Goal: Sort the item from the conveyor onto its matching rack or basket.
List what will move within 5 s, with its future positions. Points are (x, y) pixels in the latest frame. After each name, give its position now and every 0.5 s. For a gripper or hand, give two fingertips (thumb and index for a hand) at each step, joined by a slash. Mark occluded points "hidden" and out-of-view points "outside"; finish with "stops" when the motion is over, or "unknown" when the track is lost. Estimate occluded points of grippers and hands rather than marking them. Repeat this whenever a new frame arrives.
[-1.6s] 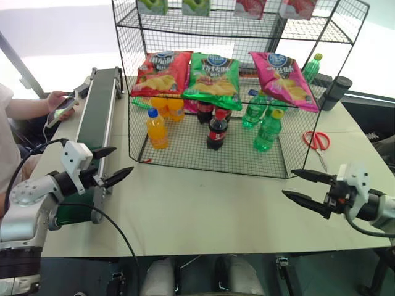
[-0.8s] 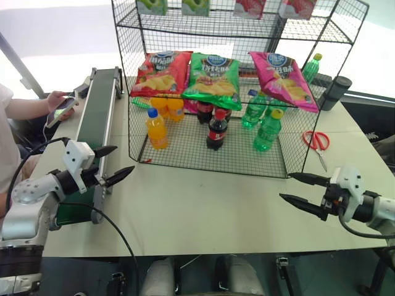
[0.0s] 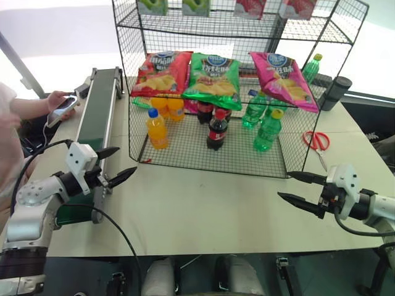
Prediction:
pink chip bag: (284, 80) (261, 81) (239, 81) (170, 77) (138, 68) (106, 58) (102, 81) (97, 94) (89, 111) (85, 128) (82, 148)
left gripper: (120, 148)/(138, 166) (126, 147)/(143, 166) (132, 146)/(149, 165) (138, 146)/(154, 165) (136, 147)/(152, 167) (134, 149)/(151, 169) (126, 151)/(144, 171) (110, 151)/(132, 171) (50, 165)/(80, 183) (36, 164)/(64, 184) (48, 161)/(68, 183)
right gripper: (286, 173)/(277, 192) (285, 171)/(276, 191) (283, 169)/(274, 189) (281, 169)/(273, 189) (271, 165)/(263, 188) (261, 162)/(253, 188) (253, 156)/(246, 183) (244, 152)/(238, 179) (201, 149)/(197, 177) (200, 146)/(196, 173) (205, 142)/(201, 169)
hand on the right: (17, 117)/(21, 120) (91, 92)/(96, 91) (164, 67)/(172, 62) (172, 34)/(180, 30) (145, 44)/(151, 41) (118, 55)/(123, 52) (91, 90)/(95, 92) (27, 132)/(31, 138) (31, 162)/(35, 161) stops

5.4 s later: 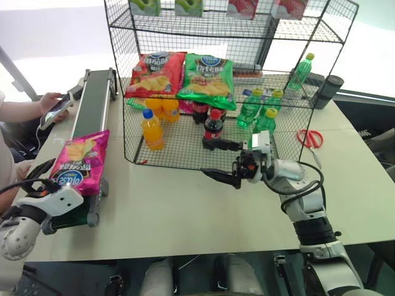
pink chip bag: (80, 163) (76, 160) (65, 157) (161, 162) (194, 167) (220, 168) (259, 141) (304, 87) (284, 81) (286, 69) (281, 74)
left gripper: (56, 158)/(70, 183) (64, 169)/(72, 166) (70, 162)/(68, 166) (158, 168)/(154, 167) (185, 169)/(181, 167) (186, 169)/(185, 172) (175, 152)/(181, 170) (189, 131)/(201, 153) (191, 126)/(207, 147) (194, 125)/(213, 145) (193, 127)/(212, 148)
right gripper: (204, 142)/(200, 170) (206, 142)/(201, 170) (211, 144)/(206, 172) (227, 167)/(233, 190) (228, 183)/(230, 199) (236, 184)/(234, 192) (268, 159)/(265, 164) (320, 102)/(318, 111) (301, 90)/(302, 83) (303, 80)/(305, 73) (276, 94)/(290, 76)
hand on the right: (30, 162)/(35, 162) (30, 162)/(35, 162) outside (35, 159)/(39, 158) (35, 158)/(39, 157) (36, 158)/(40, 157) (37, 157)/(42, 156) (35, 158)/(39, 157) stops

